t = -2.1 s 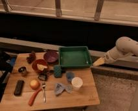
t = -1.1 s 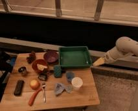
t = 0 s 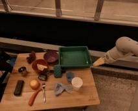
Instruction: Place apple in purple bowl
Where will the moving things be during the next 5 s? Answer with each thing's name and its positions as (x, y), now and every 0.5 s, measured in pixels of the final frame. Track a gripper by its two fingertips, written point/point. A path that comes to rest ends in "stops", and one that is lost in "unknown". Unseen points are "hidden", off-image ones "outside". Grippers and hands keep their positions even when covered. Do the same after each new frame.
robot's right gripper: (96, 65)/(107, 61) (91, 61)/(102, 57) (75, 58)/(84, 51) (73, 59)/(82, 51) (69, 61)/(77, 53) (55, 65)/(63, 54) (48, 69)/(54, 57) (49, 69)/(55, 57) (39, 72)/(45, 60) (34, 76)/(39, 63) (33, 76)/(42, 64)

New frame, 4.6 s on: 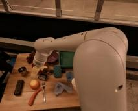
red-yellow apple: (35, 84) (35, 84) (35, 84) (35, 84) (35, 84) (35, 84) (35, 84) (35, 85) (34, 87) (34, 85) (35, 81)
robot's right gripper: (34, 76)/(39, 64) (32, 75)/(42, 64) (32, 75)/(42, 64) (25, 82)/(33, 69) (21, 84)/(29, 71) (21, 84)/(28, 71) (24, 86)/(30, 74) (28, 90)/(34, 78) (28, 90)/(33, 80) (29, 87)/(30, 83) (30, 80)/(30, 80)

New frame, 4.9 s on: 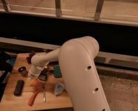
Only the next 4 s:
red-yellow apple: (34, 82) (38, 77) (41, 73) (45, 68) (43, 59) (46, 53) (48, 53) stops
robot's right gripper: (30, 82)/(30, 81) (36, 72)/(36, 71) (42, 67)/(42, 67) (42, 67)/(42, 66) (40, 58)/(41, 57) (44, 51)/(45, 50) (46, 52)/(48, 50) (44, 55)/(50, 48) (43, 56)/(50, 47)

